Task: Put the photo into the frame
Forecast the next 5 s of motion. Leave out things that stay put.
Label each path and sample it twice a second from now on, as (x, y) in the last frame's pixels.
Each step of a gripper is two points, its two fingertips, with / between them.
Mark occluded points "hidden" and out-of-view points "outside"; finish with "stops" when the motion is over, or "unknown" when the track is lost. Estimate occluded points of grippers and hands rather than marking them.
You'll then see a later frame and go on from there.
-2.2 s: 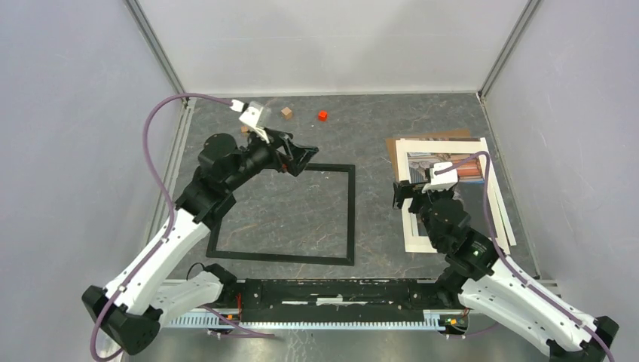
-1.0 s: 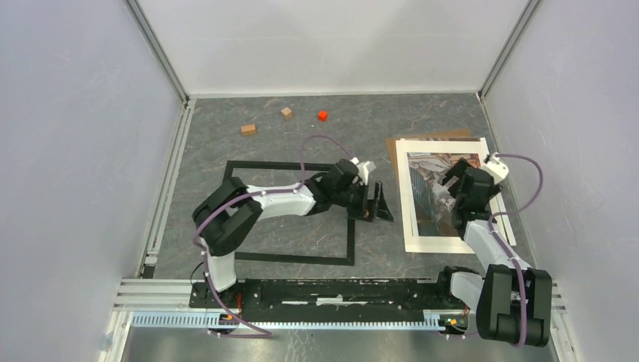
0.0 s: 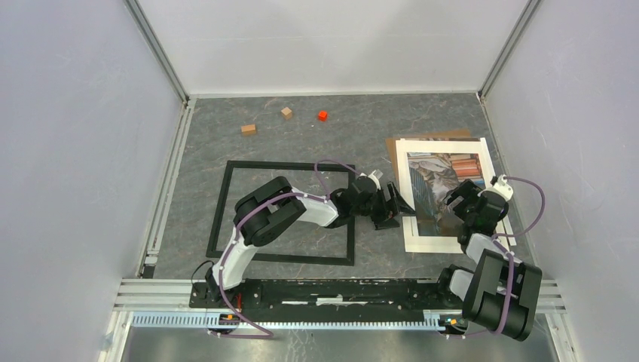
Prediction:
clear plastic sheet: (448, 194) (448, 194) (448, 193) (442, 188) (400, 168) (316, 167) (314, 170) (315, 173) (320, 176) (326, 178) (328, 176)
cream mat board: (448, 194) (448, 194) (448, 194) (446, 193) (435, 191) stops
robot's left gripper: (400, 224)/(416, 214) (404, 221)/(417, 212) (409, 216)/(414, 212) (409, 209)/(410, 209) (364, 183)/(364, 183) (302, 190)/(302, 190) (298, 193)/(298, 193) (304, 198)/(304, 198) (307, 202)/(307, 202) (309, 206)/(309, 204) (298, 216)/(309, 203)
robot's right gripper: (449, 192)/(469, 206) (447, 191)/(467, 205) (447, 190)/(466, 204) (444, 192)/(464, 205) (410, 179)/(435, 181) (369, 195)/(394, 191) (358, 207)/(373, 217) (352, 197)/(359, 208) (359, 196)/(360, 207) (364, 197)/(363, 202) (370, 195)/(370, 195)

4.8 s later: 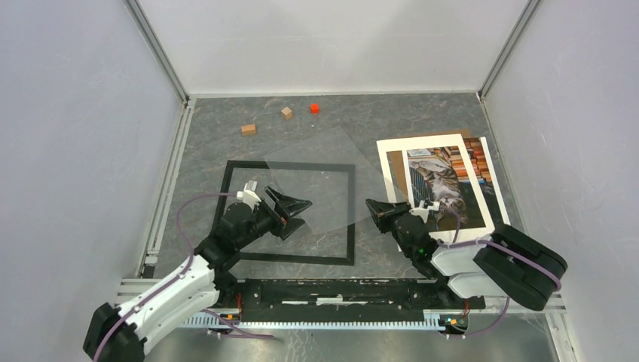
clear plastic sheet: (329, 179) (328, 170) (312, 176) (260, 188) (275, 207) (281, 209) (281, 209) (281, 207) (279, 194) (268, 183) (254, 174)
robot's left gripper: (304, 219)/(310, 202) (280, 206)/(300, 204) (235, 177)/(251, 193) (237, 177)/(252, 192) (249, 159)/(273, 169) (281, 146)/(308, 155) (282, 147)/(309, 157) (255, 161)/(285, 163) (257, 144)/(285, 148) (239, 139)/(265, 149) (234, 139)/(261, 150)
robot's right gripper: (368, 199)/(368, 200) (362, 178)/(362, 178) (324, 161)/(324, 161) (269, 164)/(269, 164) (312, 189)/(312, 189) (324, 193)/(326, 194) (328, 196)/(331, 197) (331, 195)/(331, 195) (322, 171)/(322, 171) (279, 152)/(279, 152) (258, 153)/(258, 153)

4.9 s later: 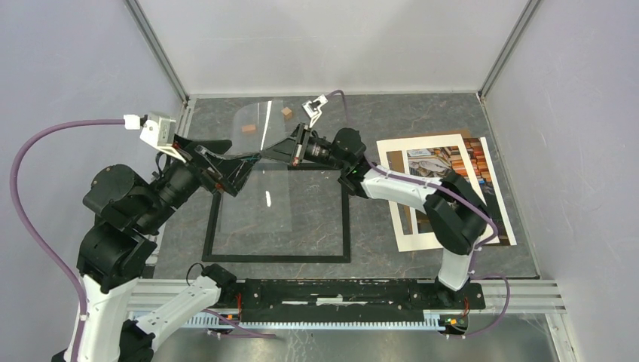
clear plastic sheet: (256, 175) (249, 180) (256, 200) (265, 207) (268, 208) (271, 208) (274, 208) stops
robot's left gripper: (234, 139)/(261, 150) (230, 132)/(258, 143) (238, 130)/(268, 139) (262, 134)/(292, 139) (256, 136)/(286, 140) stops
robot's right gripper: (260, 153)/(260, 153) (241, 141)/(241, 141) (269, 181)/(269, 181) (305, 192)/(305, 192) (308, 193)/(308, 193) (312, 192)/(312, 192) (318, 195)/(318, 195) stops

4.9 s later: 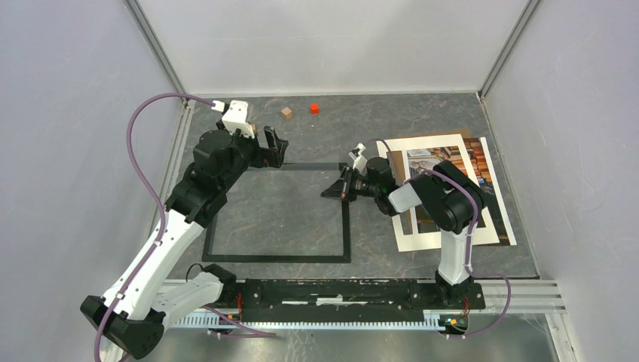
clear plastic sheet: (279, 208) (279, 208) (279, 210) (280, 211) (280, 212) (279, 211) (274, 208) (271, 205) (266, 200) (249, 182) (240, 175)
robot's left gripper: (256, 136)/(285, 140) (256, 136)/(286, 140) (257, 136)/(287, 141) (257, 137)/(287, 141) (259, 137)/(288, 142) (258, 136)/(287, 142) (256, 136)/(286, 141) (256, 136)/(286, 142) (256, 136)/(285, 142) (235, 128)/(266, 138) (219, 125)/(250, 137)
robot's right gripper: (322, 194)/(322, 194) (323, 195)/(323, 195) (323, 198)/(323, 198) (320, 201)/(323, 201) (323, 209)/(329, 210) (322, 213)/(324, 213) (318, 208)/(318, 208) (319, 208)/(319, 208) (312, 193)/(312, 193) (289, 156)/(289, 156) (223, 151)/(223, 151)

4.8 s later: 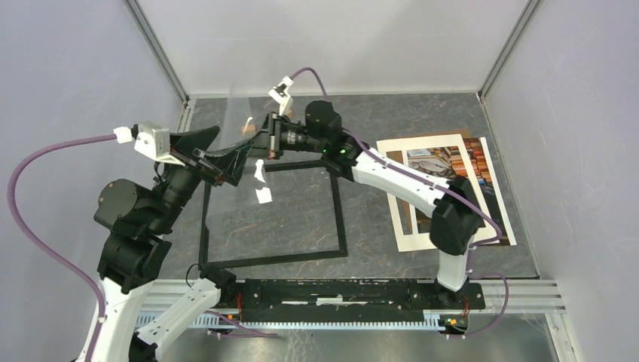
clear plastic sheet: (238, 170) (246, 185) (254, 199) (258, 200) (261, 201) (263, 202) (265, 203) stops
robot's left gripper: (221, 125)/(252, 136) (225, 123)/(256, 134) (242, 132)/(272, 141) (248, 137)/(276, 146) stops
robot's right gripper: (237, 150)/(237, 150) (245, 182)/(245, 182) (289, 197)/(289, 197) (299, 199)/(299, 199) (302, 202)/(302, 202) (305, 202)/(305, 202) (309, 202)/(309, 202) stops

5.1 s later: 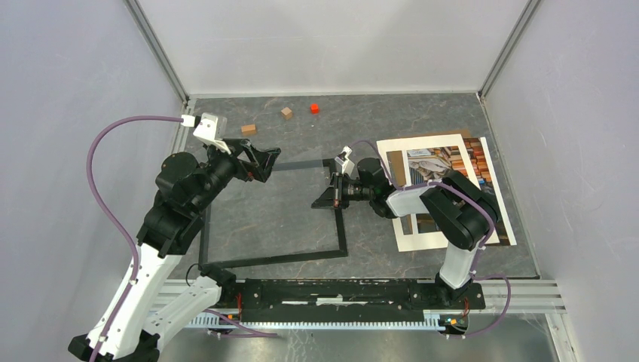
robot's left gripper: (250, 139)/(279, 147) (250, 139)/(279, 147) (251, 139)/(279, 147) (251, 140)/(279, 148) (251, 140)/(279, 148) (252, 140)/(280, 148) (252, 139)/(280, 148) (252, 140)/(280, 148) (261, 141)/(288, 149) stops
robot's right gripper: (312, 205)/(312, 205) (313, 205)/(313, 205) (313, 205)/(313, 205) (315, 205)/(315, 205) (316, 208)/(319, 208) (318, 205)/(325, 205) (320, 198)/(331, 194) (333, 193)/(346, 187) (337, 185)/(350, 182) (329, 170)/(341, 167) (320, 164)/(335, 161)

